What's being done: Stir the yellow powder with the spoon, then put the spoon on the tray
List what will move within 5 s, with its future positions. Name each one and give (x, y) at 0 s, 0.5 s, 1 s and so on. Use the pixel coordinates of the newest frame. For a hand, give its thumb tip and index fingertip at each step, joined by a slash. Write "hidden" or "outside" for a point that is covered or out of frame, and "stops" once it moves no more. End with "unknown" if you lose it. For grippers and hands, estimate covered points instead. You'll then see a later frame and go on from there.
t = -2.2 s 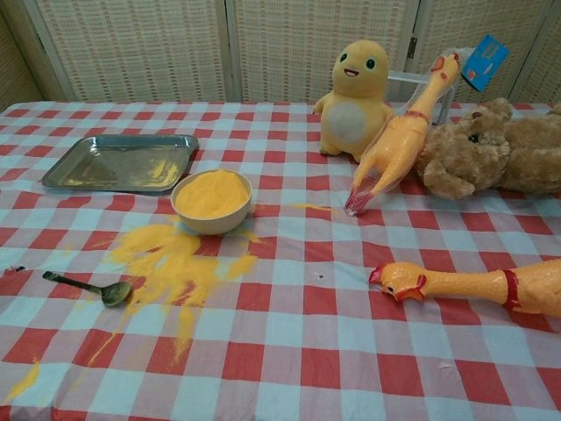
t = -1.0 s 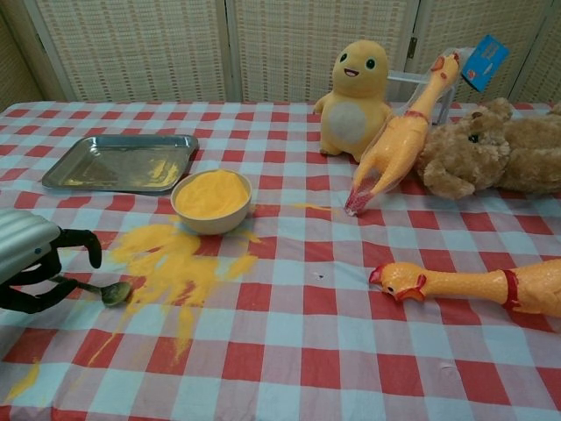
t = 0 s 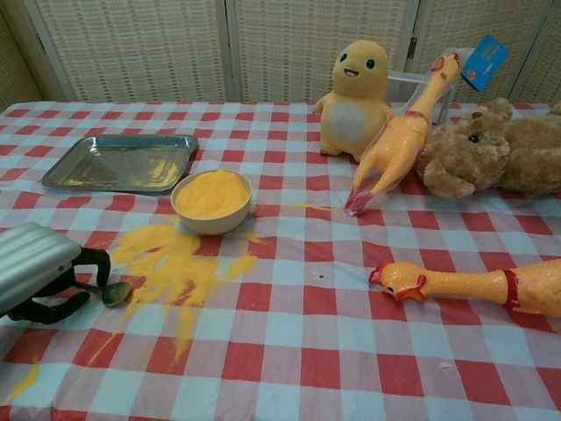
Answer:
dark metal spoon: (91, 289) (90, 289) (86, 282) (96, 242) (149, 168) (197, 189) (200, 201) (195, 199) (192, 201) (195, 214) (204, 215)
five-fingered robot hand: (89, 294)/(102, 286) (90, 295)/(100, 287) (89, 284)/(95, 280) (96, 245)/(103, 240) (145, 170)/(151, 166) (191, 190)/(197, 185) (186, 196)/(197, 182) (165, 186)/(181, 174) (149, 198)/(167, 194) (162, 213)/(177, 217) (171, 220)/(188, 224)

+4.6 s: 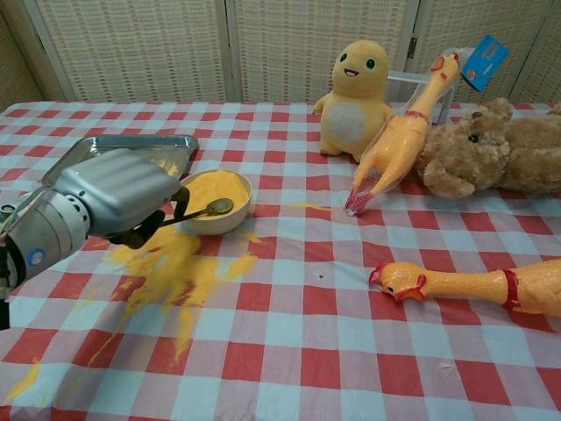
dark metal spoon: (196, 214) (206, 216) (213, 214) stops
five-fingered robot hand: (163, 213)/(178, 218) (174, 222)/(190, 225) (189, 229)/(207, 223) (188, 229)/(207, 210) (195, 250)/(214, 228) (207, 250)/(224, 225) (221, 246)/(235, 223) (225, 243)/(237, 227) (219, 239)/(228, 226) (217, 233)/(224, 225) (214, 229)/(219, 223)

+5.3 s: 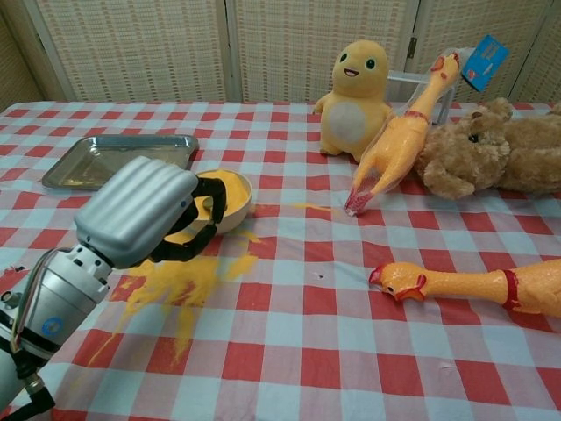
dark metal spoon: (213, 210) (212, 206) (210, 203) (212, 187) (218, 180) (216, 193) (207, 187) (203, 172) (208, 173) (210, 178) (204, 176)
five-fingered robot hand: (214, 226)/(216, 222) (210, 211)/(214, 208) (208, 196)/(211, 195) (208, 174)/(213, 173) (210, 160)/(216, 160) (207, 168)/(212, 168) (193, 159)/(198, 158) (187, 141)/(191, 140) (189, 139)/(195, 138) (189, 142)/(195, 141) (184, 140)/(189, 138)

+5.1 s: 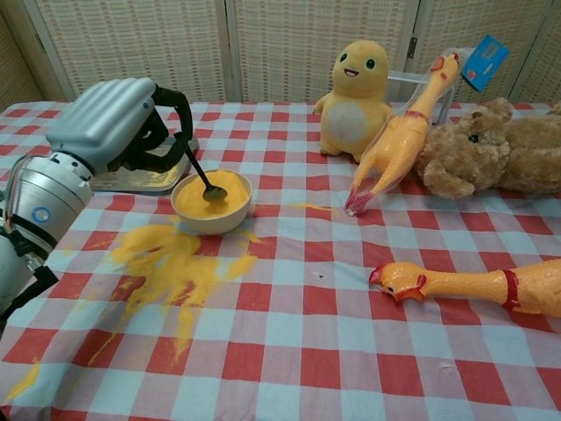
dark metal spoon: (203, 175) (200, 161) (203, 169) (210, 176) (195, 162) (202, 170) (198, 179) (205, 181) (204, 173) (193, 161) (195, 157)
five-fingered robot hand: (183, 139)/(188, 138) (180, 125)/(185, 125) (184, 135)/(189, 134) (187, 138)/(193, 137) (177, 128)/(182, 128) (188, 145)/(193, 144) (186, 154)/(191, 153) (193, 151)/(199, 150) (191, 142)/(197, 141) (179, 129)/(184, 128) (179, 123)/(185, 123)

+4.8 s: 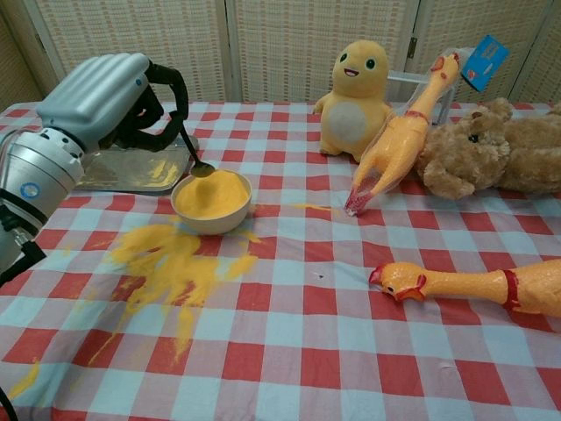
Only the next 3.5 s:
dark metal spoon: (192, 150) (199, 168) (181, 132) (149, 112) (145, 125) (137, 146) (126, 171) (129, 172)
five-fingered robot hand: (178, 118)/(184, 118) (181, 131)/(187, 131) (159, 94)/(165, 93) (130, 79)/(136, 78) (133, 94)/(138, 93) (130, 93)/(136, 95) (118, 104)/(131, 98) (116, 151)/(142, 115)

